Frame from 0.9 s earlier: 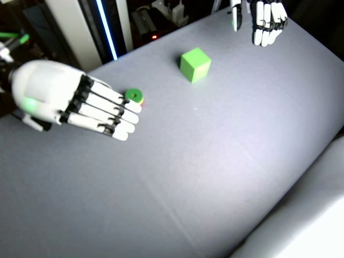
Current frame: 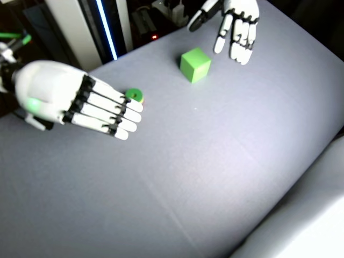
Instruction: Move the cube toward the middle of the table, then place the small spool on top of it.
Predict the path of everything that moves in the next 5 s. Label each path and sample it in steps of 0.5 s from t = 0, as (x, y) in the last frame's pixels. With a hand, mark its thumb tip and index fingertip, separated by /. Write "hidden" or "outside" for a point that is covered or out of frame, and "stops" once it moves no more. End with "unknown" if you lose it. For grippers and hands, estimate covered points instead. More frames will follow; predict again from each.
green cube: (195, 65) (205, 66) (214, 66) (224, 67) (222, 85) (220, 104) (220, 108) stops
left robot hand: (113, 92)/(141, 108) (113, 92)/(141, 109) (114, 93)/(141, 110) (114, 94)/(141, 111) (115, 95)/(137, 107) (116, 96)/(133, 103) (117, 96)/(133, 101) (122, 88)/(145, 89) (125, 89)/(147, 88) (126, 93)/(145, 92) (129, 95)/(145, 95)
right robot hand: (191, 29)/(217, 52) (200, 38)/(219, 61) (208, 46)/(221, 70) (217, 55)/(223, 80) (213, 74)/(221, 100) (209, 94)/(219, 120) (204, 93)/(224, 121) (207, 60)/(237, 73) (212, 45)/(246, 48) (216, 39)/(252, 39) (218, 40)/(254, 41)

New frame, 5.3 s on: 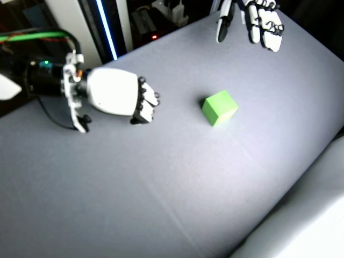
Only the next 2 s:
left robot hand: (132, 96)/(148, 95) (171, 90)/(187, 89) (205, 89)/(221, 87) (217, 92)/(233, 90) (219, 94)/(238, 91)

